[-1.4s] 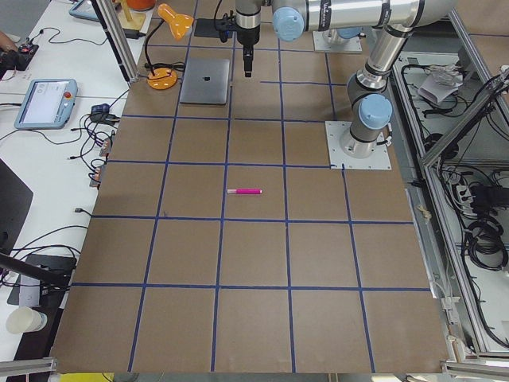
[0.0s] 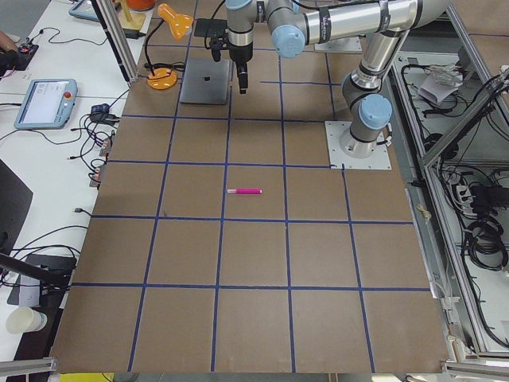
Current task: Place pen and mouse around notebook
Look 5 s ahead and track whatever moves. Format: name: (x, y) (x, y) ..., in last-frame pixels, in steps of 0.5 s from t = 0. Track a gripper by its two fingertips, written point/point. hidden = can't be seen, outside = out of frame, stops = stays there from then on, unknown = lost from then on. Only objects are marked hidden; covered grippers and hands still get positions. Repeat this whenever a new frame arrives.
pink marker pen: (244, 191) (244, 191) (244, 191) (244, 191) (244, 191) (244, 191) (243, 189) (238, 182) (234, 176) (226, 135) (231, 111)
white computer mouse: hidden (248, 10) (248, 10) (248, 10) (248, 10) (248, 10) hidden hidden (217, 24) (219, 28) (219, 29)
right gripper: (243, 93)/(243, 87) (243, 126)/(243, 119) (243, 155)/(243, 147) (245, 184)/(245, 175) (243, 198)/(243, 189) (241, 199)/(241, 191) (240, 195)/(240, 189) (237, 187)/(236, 182) (234, 179)/(232, 174) (228, 137)/(225, 135) (233, 113)/(229, 110)
left gripper: outside outside outside (249, 11)/(248, 6) (249, 13)/(248, 7) (246, 10)/(245, 5) (239, 6)/(238, 3) (228, 17)/(228, 12) (218, 28)/(217, 22) (219, 31)/(218, 25) outside

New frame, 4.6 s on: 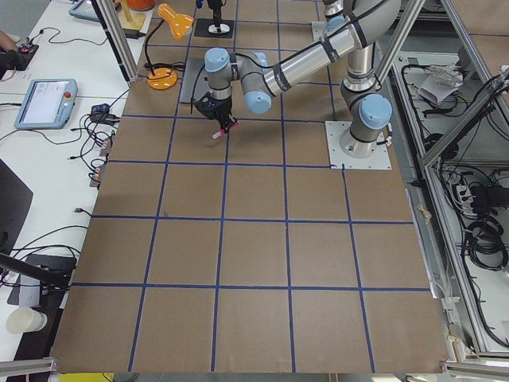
pink marker pen: (225, 130) (231, 108) (238, 86) (241, 77) (243, 76) (246, 78) (253, 82) (258, 82) stops
right gripper: (227, 131)/(224, 129) (234, 109)/(230, 107) (241, 88)/(236, 86) (243, 80)/(238, 79) (245, 78)/(240, 78) (247, 79)/(238, 78) (248, 79)/(234, 78) (239, 81)/(232, 83) (233, 82)/(230, 86) (222, 90)/(219, 85) (235, 72)/(234, 67)

